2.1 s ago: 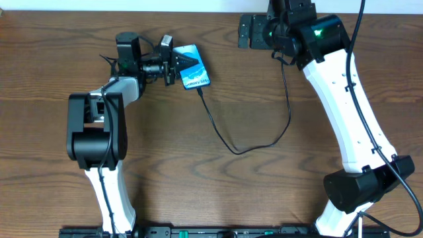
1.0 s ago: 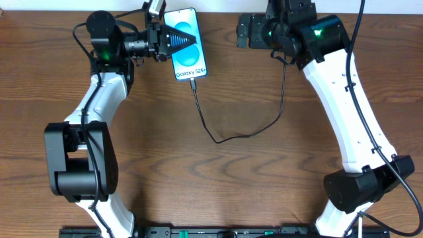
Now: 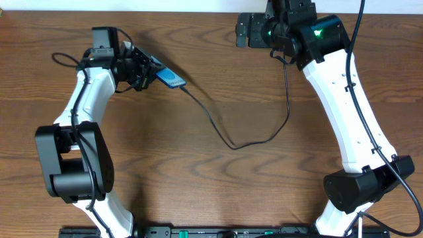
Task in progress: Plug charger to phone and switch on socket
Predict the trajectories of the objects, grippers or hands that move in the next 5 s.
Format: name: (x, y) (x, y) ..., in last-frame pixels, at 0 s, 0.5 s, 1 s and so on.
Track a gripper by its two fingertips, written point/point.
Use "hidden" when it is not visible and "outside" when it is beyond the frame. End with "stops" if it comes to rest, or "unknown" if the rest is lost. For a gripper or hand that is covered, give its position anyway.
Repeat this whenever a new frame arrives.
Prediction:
Galaxy phone with blue screen: (161, 71) (169, 79) (175, 88) (181, 96) (183, 99) (185, 100) stops
black charging cable: (288, 109) (286, 117) (284, 121) (282, 126) stops
robot's left gripper: (164, 68)/(164, 68) (170, 76)/(171, 76) (175, 91)/(175, 91) (187, 95)/(188, 95) (188, 99)/(189, 98) (189, 101)/(190, 101) stops

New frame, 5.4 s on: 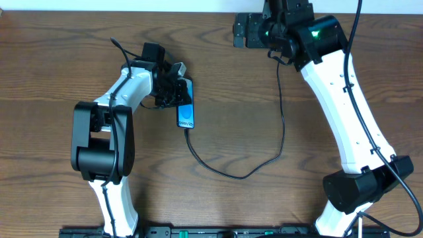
Galaxy phone with blue screen: (185, 103) (184, 104) (183, 105) (184, 106) (184, 107) (184, 109) (187, 110) (190, 110) stops
black charging cable: (284, 126) (284, 126) (284, 126) (286, 126) (286, 126) (287, 126) (290, 126) (292, 125) stops
robot's left gripper: (190, 102)/(192, 102) (188, 103)/(193, 102) (187, 105)/(194, 104) (188, 105)/(193, 104) (186, 106)/(195, 105) (185, 110)/(195, 108) (183, 111)/(193, 109) (182, 113)/(193, 111) (173, 112)/(183, 109) (161, 81)/(174, 78) (143, 54)/(166, 55)
robot's right gripper: (235, 28)/(271, 30) (235, 28)/(271, 30) (235, 28)/(271, 30) (235, 29)/(271, 30) (235, 29)/(271, 30) (235, 29)/(271, 30) (236, 29)/(272, 30) (236, 29)/(272, 31) (239, 33)/(276, 33) (247, 35)/(284, 37) (270, 40)/(299, 44)

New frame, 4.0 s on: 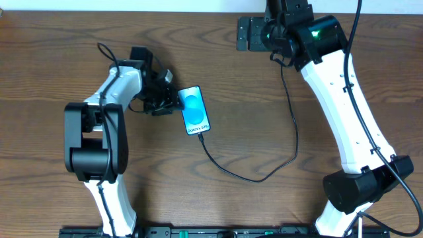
robot's left gripper: (173, 112)/(183, 109) (161, 81)/(174, 78) (143, 54)/(166, 55) (131, 46)/(163, 49) stops
robot's right gripper: (239, 33)/(276, 33) (247, 35)/(284, 37) (270, 40)/(299, 44) (299, 41)/(319, 47) (314, 58)/(331, 66) (317, 69)/(331, 77) (337, 75)/(349, 84) (339, 75)/(347, 81) (338, 72)/(350, 82) (340, 71)/(355, 83) (336, 76)/(353, 89)

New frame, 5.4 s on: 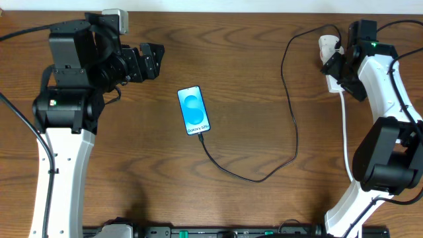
robot's left gripper: (131, 45)/(163, 48) (131, 46)/(163, 49) (132, 48)/(163, 50) (132, 48)/(163, 50) (132, 48)/(163, 50) (132, 48)/(163, 50) (132, 48)/(163, 50) (132, 48)/(163, 50) (129, 54)/(162, 57) (116, 88)/(153, 95) (109, 120)/(144, 126)
robot's right gripper: (331, 73)/(357, 92) (331, 74)/(357, 93) (331, 74)/(357, 93) (331, 74)/(357, 93) (331, 74)/(357, 93) (331, 74)/(356, 93) (331, 74)/(357, 93) (331, 74)/(357, 93) (331, 74)/(356, 93) (331, 74)/(356, 94) (328, 89)/(357, 105)

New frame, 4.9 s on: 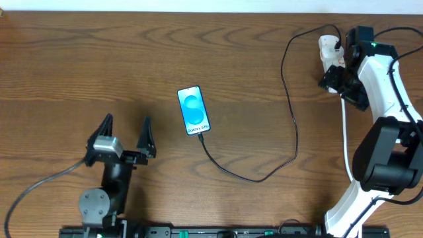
robot's left gripper: (108, 116)/(144, 122) (106, 124)/(141, 129) (109, 130)/(143, 133) (116, 137)/(147, 139) stops
robot's right gripper: (328, 89)/(357, 105) (326, 95)/(354, 110) (321, 80)/(353, 93) (321, 84)/(353, 97) (322, 83)/(353, 96) (318, 74)/(349, 86) (311, 53)/(342, 64) (307, 56)/(338, 65) (300, 80)/(330, 89) (299, 85)/(329, 93) (301, 74)/(332, 83)

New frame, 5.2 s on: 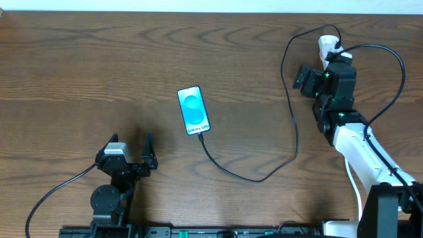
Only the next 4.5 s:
robot's right gripper: (301, 67)/(331, 75) (295, 58)/(328, 61) (287, 52)/(319, 52) (288, 59)/(313, 60) (324, 46)/(340, 51) (330, 54)/(332, 54) (340, 50)/(340, 50) (343, 58)/(343, 58) (343, 62)/(343, 62) (348, 64)/(348, 64)

